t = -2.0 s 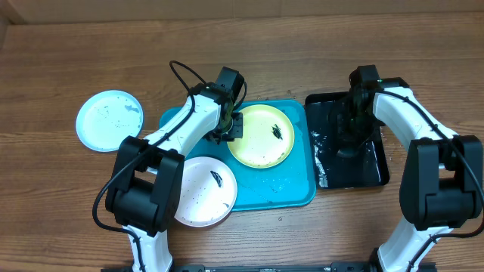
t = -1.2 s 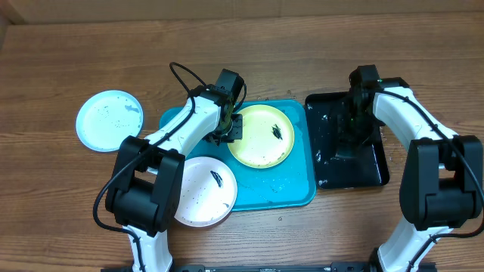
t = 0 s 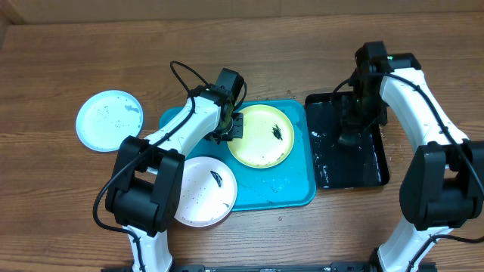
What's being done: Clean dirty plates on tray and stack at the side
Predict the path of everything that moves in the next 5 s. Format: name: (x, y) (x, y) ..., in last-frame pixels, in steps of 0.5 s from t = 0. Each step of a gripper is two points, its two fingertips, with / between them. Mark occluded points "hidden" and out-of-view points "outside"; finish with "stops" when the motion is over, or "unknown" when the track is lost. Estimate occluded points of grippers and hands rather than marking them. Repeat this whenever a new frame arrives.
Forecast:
green sponge: (349, 133) (349, 133) (348, 133) (348, 133) (328, 118) (307, 117) (286, 125) (283, 134) (275, 143) (259, 150) (277, 122)
robot's right gripper: (351, 128)/(351, 128) (351, 134)/(351, 134) (346, 139)/(346, 139) (348, 128)/(348, 128) (338, 119)/(338, 119) (289, 117)/(289, 117) (280, 122)/(280, 122) (285, 128)/(285, 128) (284, 133)/(284, 133) (259, 152)/(259, 152) (272, 119)/(272, 119)

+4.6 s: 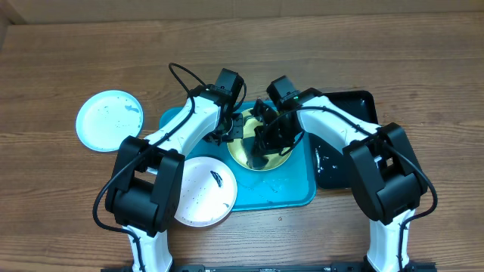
yellow plate: (261, 138) (262, 138) (262, 138) (262, 138) (262, 138) (263, 133) (266, 109) (300, 94) (332, 98) (363, 102) (365, 103)
green sponge: (255, 153) (283, 115) (354, 122) (354, 124) (355, 125) (355, 125) (355, 125) (355, 125) hidden hidden hidden
robot's left gripper: (228, 137)/(228, 137) (228, 137)/(229, 137) (228, 136)/(230, 135) (225, 136)/(233, 135) (227, 136)/(233, 136) (232, 139)/(232, 139) (226, 102)/(226, 102) (271, 92)/(271, 92) (305, 103)/(305, 103) (351, 94)/(351, 94) (353, 93)/(353, 93)
robot's right gripper: (255, 155)/(255, 155) (284, 116)/(284, 116) (353, 119)/(353, 119) (345, 112)/(368, 114) (394, 95)/(430, 107) (401, 96)/(437, 110) stops

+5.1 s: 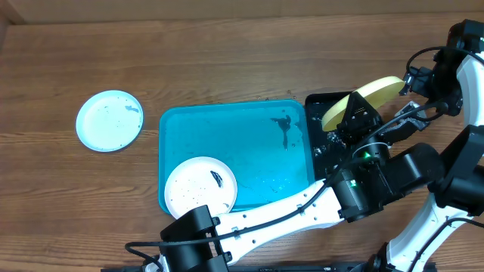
yellow plate: (364, 104) (364, 104) (306, 95) (248, 87) (190, 79) (152, 96) (115, 113) (105, 123) (108, 121) stops
robot's left gripper: (353, 93)/(353, 93) (351, 95)/(351, 95) (320, 116)/(320, 116) (261, 96)/(261, 96) (151, 93)/(152, 93) (89, 124)/(89, 124) (90, 136)/(90, 136) (75, 150)/(84, 140) (82, 150)/(107, 121) (118, 147)/(119, 146) (167, 180)/(181, 174)

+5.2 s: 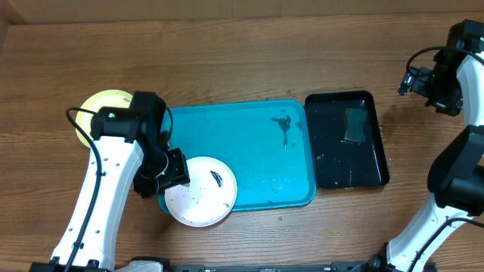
white plate with dark stain: (200, 191) (200, 191) (200, 191) (200, 191) (200, 191) (200, 191) (200, 191) (203, 186) (217, 161) (234, 147) (240, 146)
robot's left gripper: (165, 194)/(187, 185) (164, 210)/(185, 200) (166, 224)/(181, 211) (172, 222)/(183, 211) (172, 219)/(183, 209) (175, 223)/(180, 217) (175, 221)/(180, 216) (177, 221)/(178, 221) (188, 178)/(188, 178) (212, 168)/(215, 167) (199, 157)/(222, 148)

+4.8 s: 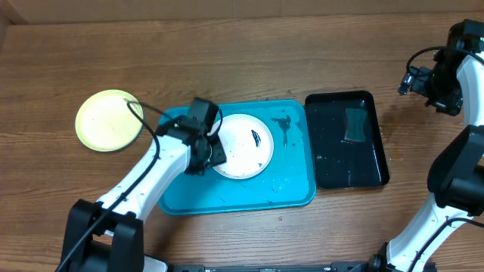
green sponge: (355, 125) (355, 125) (355, 125) (355, 125) (355, 125) (355, 125) (355, 125) (356, 126) (354, 128) (344, 130) (340, 131)
robot's left gripper: (203, 165)/(219, 159) (201, 157)/(215, 152) (209, 154)/(210, 154) (212, 151)/(214, 151) stops
robot's right gripper: (401, 95)/(437, 110) (401, 95)/(437, 110) (401, 95)/(437, 110) (395, 93)/(429, 109) (369, 103)/(385, 116) (342, 112)/(364, 114) (343, 115)/(365, 116) (346, 123)/(365, 125) (354, 126)/(355, 126) (333, 129)/(343, 130) (328, 126)/(347, 129)

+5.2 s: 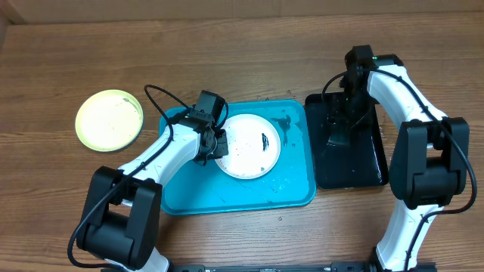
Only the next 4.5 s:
green sponge: (340, 131) (340, 131) (340, 131) (340, 131) (340, 131) (340, 134) (345, 130) (349, 122) (350, 121) (351, 119)
robot's right gripper: (331, 126)/(349, 129) (335, 126)/(348, 129) (336, 127)/(347, 130) (335, 127)/(348, 130) (335, 129)/(347, 132) (341, 136)/(341, 136) (344, 126)/(344, 126) (350, 116)/(350, 116) stops

